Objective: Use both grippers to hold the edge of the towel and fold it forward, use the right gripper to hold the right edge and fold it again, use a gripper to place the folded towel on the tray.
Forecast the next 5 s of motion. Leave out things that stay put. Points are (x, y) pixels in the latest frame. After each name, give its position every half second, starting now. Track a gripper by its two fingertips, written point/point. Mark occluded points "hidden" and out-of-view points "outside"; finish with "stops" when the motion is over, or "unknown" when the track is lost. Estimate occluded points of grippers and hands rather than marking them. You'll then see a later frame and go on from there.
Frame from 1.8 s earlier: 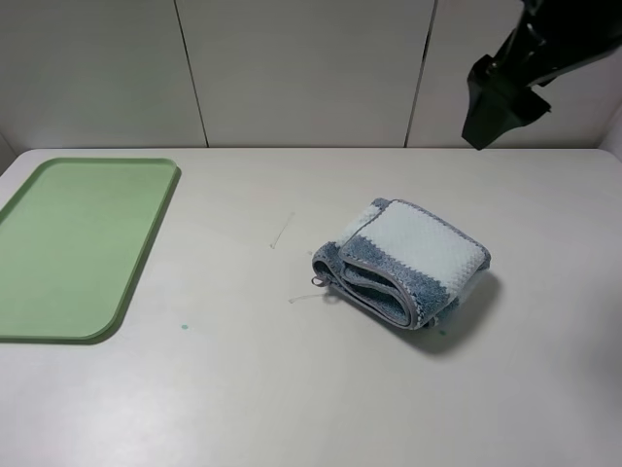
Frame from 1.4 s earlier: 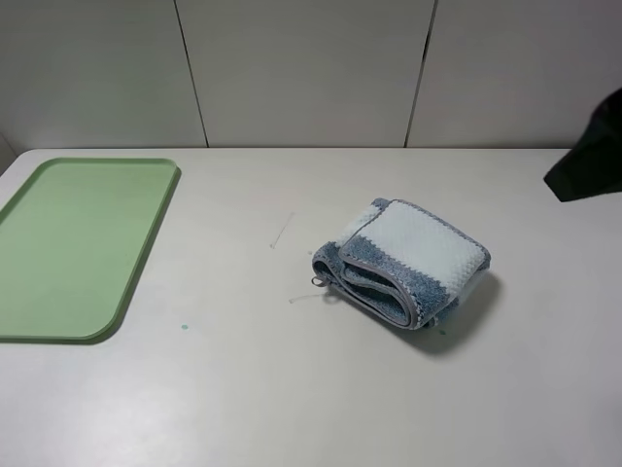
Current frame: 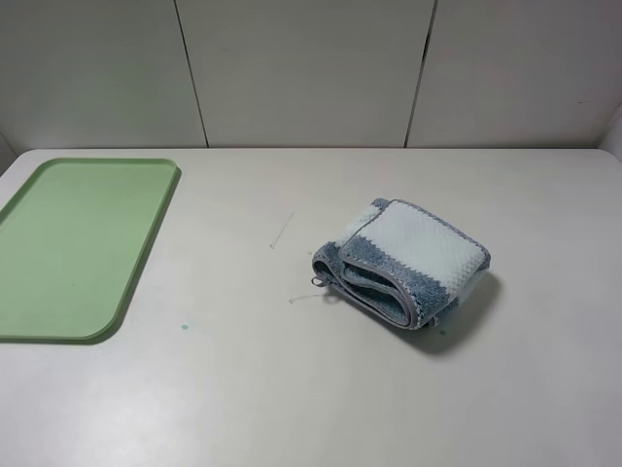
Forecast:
left gripper: outside outside outside outside outside outside (98, 211)/(99, 190) (215, 221)/(190, 200) (331, 231)/(282, 210) (406, 247)/(343, 226) (401, 251)/(339, 228)

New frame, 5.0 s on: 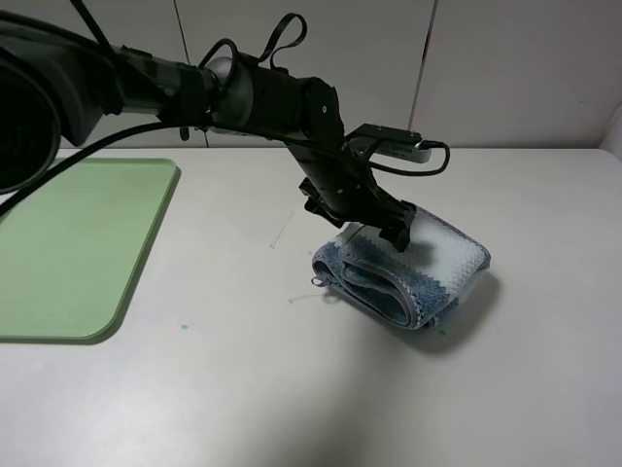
folded blue and white towel: (401, 262) (409, 265) (411, 265) (414, 265) (380, 254) (328, 244) (239, 241) (155, 221) (103, 201) (79, 194) (68, 204)
left gripper: (401, 251)/(339, 228) (418, 262)/(358, 245) (412, 262)/(371, 252) (406, 262)/(384, 258) (377, 246)/(361, 243) (330, 229)/(315, 226) (244, 222)/(230, 219) (163, 204)/(149, 202) (111, 187)/(96, 186) (88, 183)/(68, 182) (86, 187)/(30, 183)

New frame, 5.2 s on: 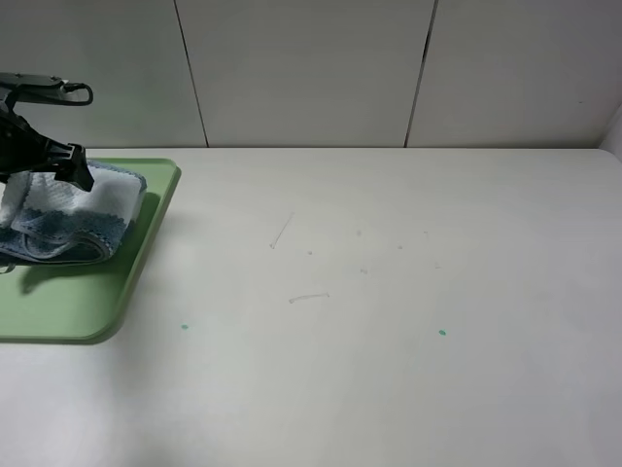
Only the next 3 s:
left gripper: (89, 191)/(4, 183) (58, 155)/(0, 148) (6, 155)/(0, 149) outside outside outside outside

